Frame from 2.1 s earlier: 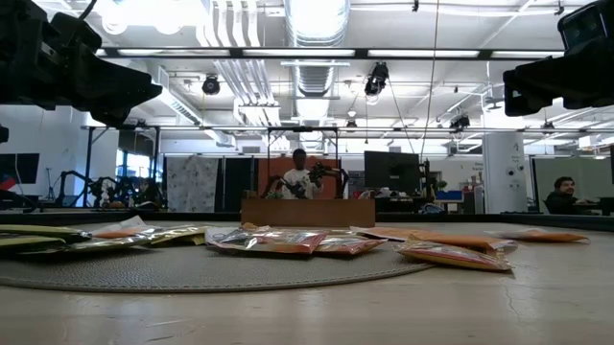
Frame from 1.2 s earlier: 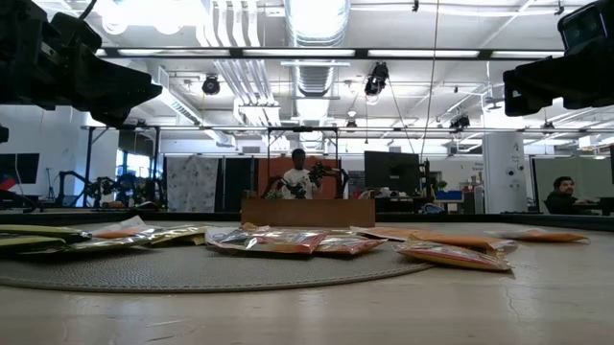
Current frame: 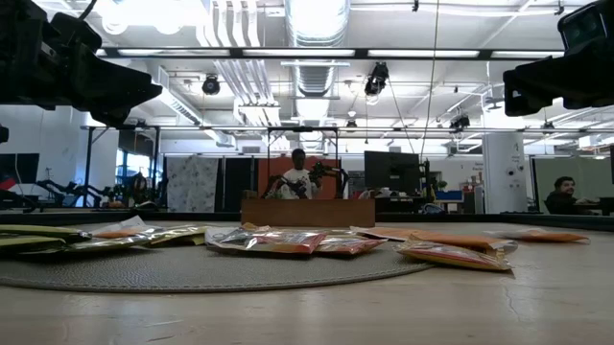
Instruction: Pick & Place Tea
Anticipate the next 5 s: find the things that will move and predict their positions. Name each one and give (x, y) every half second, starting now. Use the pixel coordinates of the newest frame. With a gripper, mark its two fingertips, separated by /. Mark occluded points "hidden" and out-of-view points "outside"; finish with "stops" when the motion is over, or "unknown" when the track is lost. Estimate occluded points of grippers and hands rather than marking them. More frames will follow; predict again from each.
robot's left gripper: (158, 102)/(149, 92) (158, 101)/(149, 92) (158, 102)/(149, 92) (158, 101)/(149, 92) (158, 102)/(149, 92) (158, 102)/(149, 92) (158, 102)/(149, 92) (158, 101)/(149, 91) (159, 55)/(151, 32) (161, 54)/(156, 32) (161, 63)/(158, 43)
robot's right gripper: (514, 74)/(505, 77) (514, 74)/(505, 77) (514, 74)/(505, 77) (514, 74)/(505, 77) (514, 74)/(505, 77) (514, 74)/(505, 77) (514, 74)/(505, 77) (513, 64)/(504, 66) outside/(507, 6) (495, 7)/(491, 16) (484, 23)/(481, 32)

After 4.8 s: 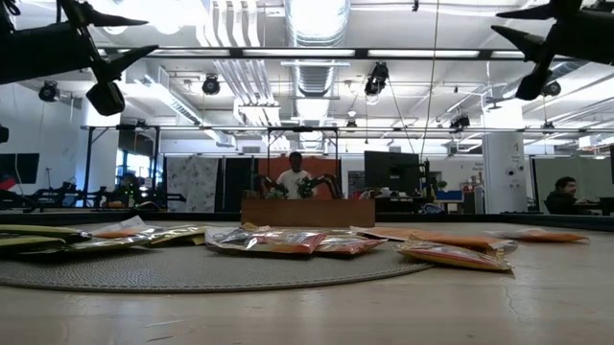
robot's left gripper: (161, 53)/(156, 32) (163, 76)/(161, 56) (168, 64)/(166, 43) outside (182, 19)/outside (203, 79)/(205, 62) (236, 95)/(238, 78) (290, 107)/(293, 94) (386, 145)/(395, 134) (465, 183)/(478, 176) (473, 228)/(487, 224)
robot's right gripper: (491, 19)/(488, 27) (467, 42)/(465, 50) (451, 60)/(449, 80) (424, 42)/(431, 69) (456, 106)/(475, 121) (508, 179)/(536, 184) (533, 220)/(555, 224) (520, 219)/(539, 229) (554, 226)/(568, 239) (572, 213)/(592, 233) (534, 216)/(555, 233)

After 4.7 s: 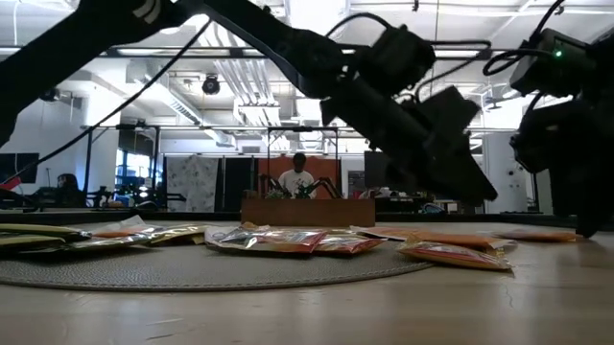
orange and white Tazo tea packet: (536, 236) (536, 234) (536, 232) (523, 222) (457, 167) (389, 104) (372, 80) (372, 77) stops
robot's left gripper: (473, 204)/(487, 199) (475, 235)/(489, 231) (473, 235)/(488, 231) (455, 232)/(469, 228) (380, 117)/(393, 119) (365, 68)/(375, 78) (359, 78)/(366, 91) (354, 72)/(362, 85) (353, 72)/(361, 85) (352, 78)/(359, 89) (356, 84)/(356, 85)
robot's right gripper: (561, 219)/(583, 237) (522, 223)/(542, 239) (512, 222)/(527, 237) (510, 222)/(510, 222) (433, 127)/(433, 127) (388, 95)/(388, 95) (375, 78)/(375, 78) (377, 83)/(377, 83) (378, 84)/(378, 84) (372, 78)/(372, 78) (373, 79)/(373, 79)

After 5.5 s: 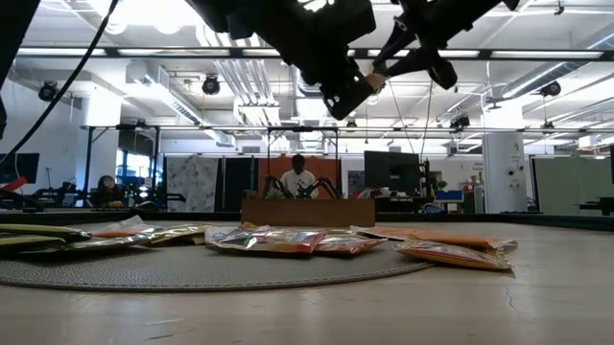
orange and white Tazo tea packet: (367, 80) (347, 56) (327, 33) (314, 14) (330, 10) (340, 12) (343, 22) (345, 58) (347, 111) (349, 164) (349, 189)
robot's left gripper: (353, 94)/(353, 95) (358, 72)/(359, 72) (316, 25)/(316, 23) (307, 12)/(306, 10) (315, 9)/(315, 7) (328, 7)/(328, 5) (332, 27)/(332, 23) (320, 92)/(326, 75) (237, 120)/(247, 112) (200, 144)/(208, 136) (197, 145)/(204, 138)
robot's right gripper: (372, 66)/(379, 77) (390, 30)/(393, 41) (388, 19)/(389, 33) (358, 6)/(358, 22) (354, 3)/(352, 18) (352, 4)/(350, 17) (352, 14)/(352, 15) (364, 69)/(364, 69) (352, 141)/(352, 141) (346, 168)/(346, 168) (347, 184)/(347, 184)

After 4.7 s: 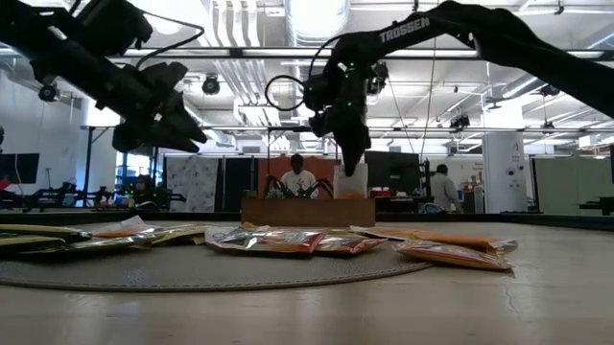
orange and white Tazo tea packet: (350, 185) (348, 191) (346, 197) stops
robot's left gripper: (196, 146)/(204, 138) (197, 145)/(204, 138) (197, 145)/(204, 139) (197, 146)/(204, 139) (198, 143)/(205, 136) (200, 141)/(207, 133) (201, 139)/(208, 132) (208, 125)/(215, 116) (210, 123)/(216, 113) (211, 123)/(218, 108) (208, 119)/(216, 102)
robot's right gripper: (349, 176)/(349, 176) (347, 189)/(347, 189) (345, 193)/(346, 193) (339, 178)/(341, 177) (328, 145)/(331, 145) (326, 117)/(329, 117) (320, 107)/(321, 108) (342, 110)/(342, 110) (358, 97)/(358, 97) (402, 145)/(402, 145) (448, 127)/(448, 127)

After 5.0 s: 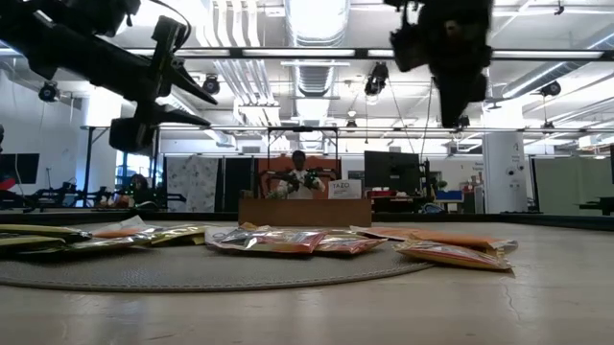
red and yellow tea packet: (261, 229) (261, 229) (261, 229) (261, 229) (261, 229) (261, 229) (261, 229) (261, 226) (261, 217) (283, 180) (337, 119)
round woven placemat: (197, 261) (197, 261) (197, 261) (197, 261) (197, 261) (197, 261) (197, 261) (204, 262) (210, 263) stops
red foil tea packet: (345, 244) (345, 244) (345, 244) (345, 244) (345, 244) (345, 244) (345, 244) (352, 245) (358, 245) stops
red and yellow tea packet: (453, 255) (453, 255) (453, 255) (453, 255) (453, 255) (453, 255) (453, 255) (469, 257) (482, 258) stops
orange tea packet: (462, 241) (462, 241) (462, 241) (462, 241) (462, 241) (462, 241) (462, 241) (475, 243) (485, 244) stops
robot's left gripper: (208, 119)/(216, 102) (206, 131)/(214, 114) (204, 141)/(213, 124) (203, 141)/(211, 125) (203, 149)/(208, 134) (212, 196)/(212, 192) (229, 222)/(227, 224) (236, 231)/(234, 232) (241, 225)/(240, 225) (262, 130)/(265, 125) (314, 44)/(314, 28)
robot's right gripper: (448, 127)/(448, 127) (436, 121)/(436, 121) (447, 142)/(447, 142) (501, 202)/(506, 213) (360, 154)/(366, 171) (293, 180)/(305, 196) (280, 180)/(297, 201) (259, 207)/(278, 227) (264, 207)/(268, 212) (318, 169)/(318, 169) (356, 113)/(356, 113)

